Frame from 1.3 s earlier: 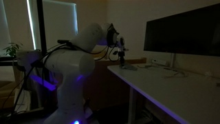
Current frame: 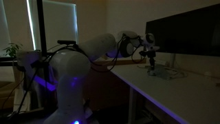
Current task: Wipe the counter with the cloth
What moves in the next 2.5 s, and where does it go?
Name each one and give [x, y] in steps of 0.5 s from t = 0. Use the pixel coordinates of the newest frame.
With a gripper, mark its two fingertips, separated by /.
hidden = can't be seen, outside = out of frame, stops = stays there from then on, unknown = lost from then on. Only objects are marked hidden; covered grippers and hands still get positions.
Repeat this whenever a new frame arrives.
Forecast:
light grey cloth: [159, 73] [172, 74] [185, 75] [194, 77] [195, 79] [195, 80]
gripper: [153, 70]/[154, 70] [166, 71]/[167, 71] [180, 73]/[181, 73] [189, 74]/[189, 74] [190, 74]/[191, 74] [189, 70]/[193, 70]

